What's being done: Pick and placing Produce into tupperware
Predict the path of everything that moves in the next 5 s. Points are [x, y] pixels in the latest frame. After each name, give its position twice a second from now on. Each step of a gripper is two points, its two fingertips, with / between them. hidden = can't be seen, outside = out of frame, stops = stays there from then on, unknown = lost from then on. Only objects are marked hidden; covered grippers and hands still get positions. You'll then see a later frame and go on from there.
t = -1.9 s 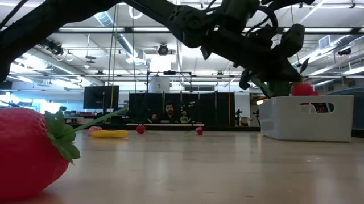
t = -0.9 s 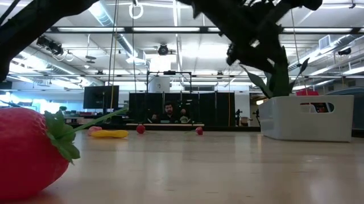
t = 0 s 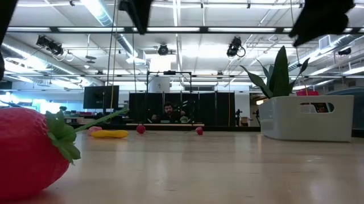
red strawberry with green stem: [27, 152] [27, 152] [27, 152] [27, 152] [27, 152] [19, 153] [7, 155] [213, 84] [263, 29] hidden hidden
robot's left gripper: [142, 34]/[145, 32] [98, 40]/[91, 22] [124, 43]/[114, 1] [111, 92]/[100, 50] [108, 101]/[103, 68] [98, 162]/[90, 143] [89, 156]/[88, 155] [244, 80]/[245, 79] [275, 15]/[275, 15] [293, 63]/[293, 63] [295, 86]/[298, 83]
robot's right gripper: [290, 39]/[294, 48] [298, 39]/[301, 52] [286, 2]/[286, 22] [285, 11]/[286, 29] [287, 11]/[288, 30] [289, 11]/[288, 30] [289, 11]/[288, 30] outside/[282, 3] outside outside outside

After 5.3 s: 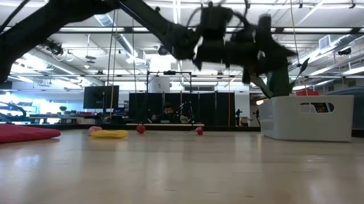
robot's left gripper: [291, 66]/[298, 57] [221, 67]/[223, 62] [160, 115]/[163, 114] [140, 123]/[141, 125] [138, 126]/[140, 128] [137, 133]/[139, 135] [139, 133]/[140, 135] [169, 114]/[170, 114] [259, 41]/[261, 38] [288, 78]/[290, 76] [282, 97]/[291, 93]
robot's right gripper: outside outside outside [292, 3]/[293, 20] [292, 1]/[293, 18] [292, 1]/[293, 18] [292, 1]/[292, 18] outside/[289, 10] outside outside outside

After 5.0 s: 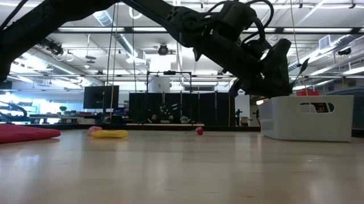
small red berry with stem: [199, 131] [199, 131] [199, 131] [199, 131] [199, 131] [199, 131] [211, 116] [231, 90] [251, 65] [300, 92] [308, 109]
robot's left gripper: [282, 97]/[291, 93] [277, 60]/[286, 50] [201, 13]/[205, 5] outside outside outside outside outside outside [124, 1]/outside [115, 50]/[114, 47]
robot's right gripper: outside outside outside/[257, 6] [208, 52]/[213, 58] [197, 113]/[203, 115] [193, 125]/[199, 127] [192, 134]/[199, 135] [193, 119]/[194, 120] [248, 65]/[248, 65] [301, 95]/[302, 95] [300, 103]/[301, 102]

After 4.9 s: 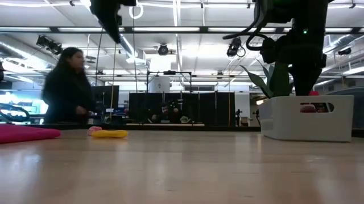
small pink fruit: [95, 131] [95, 131] [95, 131] [95, 131] [95, 131] [141, 87] [187, 43] [215, 17] hidden hidden hidden
robot's left gripper: [119, 41]/[118, 38] [107, 74]/[107, 72] [94, 119]/[88, 120] [95, 122]/[92, 122] [96, 134]/[94, 135] [105, 129]/[105, 129] [186, 56]/[186, 55] [243, 25]/[244, 24] [286, 81]/[287, 80] [280, 92]/[287, 88] [229, 51]/[234, 46]
robot's right gripper: [301, 103]/[302, 102] [254, 87]/[258, 89] [214, 59]/[218, 62] [214, 60]/[219, 63] [214, 61]/[219, 63] [214, 61]/[219, 63] [219, 11]/[222, 15] outside [241, 5]/[245, 8] [241, 4]/[245, 8] [258, 14]/[263, 17]

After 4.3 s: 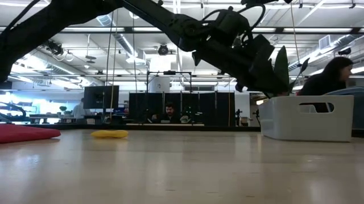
yellow toy banana: [110, 134] [110, 134] [110, 134] [110, 134] [110, 134] [110, 134] [127, 110] [143, 86] [202, 55] hidden hidden
robot's left gripper: [283, 92]/[288, 90] [259, 67]/[267, 61] [185, 36]/[188, 31] [154, 8]/[156, 3] [150, 1]/outside stops
robot's right gripper: [241, 4]/[245, 8] [250, 11]/[254, 14] [252, 24]/[258, 27] [188, 50]/[192, 55] [142, 77]/[146, 85] [111, 112]/[118, 116] [115, 128]/[122, 132] [125, 125]/[126, 125] [208, 54]/[208, 54] [282, 71]/[282, 71] [296, 112]/[297, 112]

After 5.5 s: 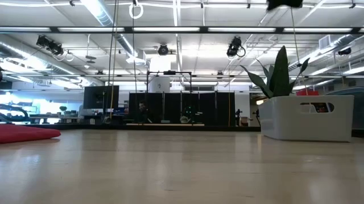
robot's left gripper: outside outside [83, 14]/[82, 10] [105, 49]/[106, 46] [105, 58]/[106, 55] [101, 78]/[102, 77] stops
robot's right gripper: [267, 8]/[267, 15] outside outside/[278, 4] [275, 18]/[270, 29] [287, 13]/[278, 24] [284, 40]/[278, 50] [282, 46]/[277, 57] stops

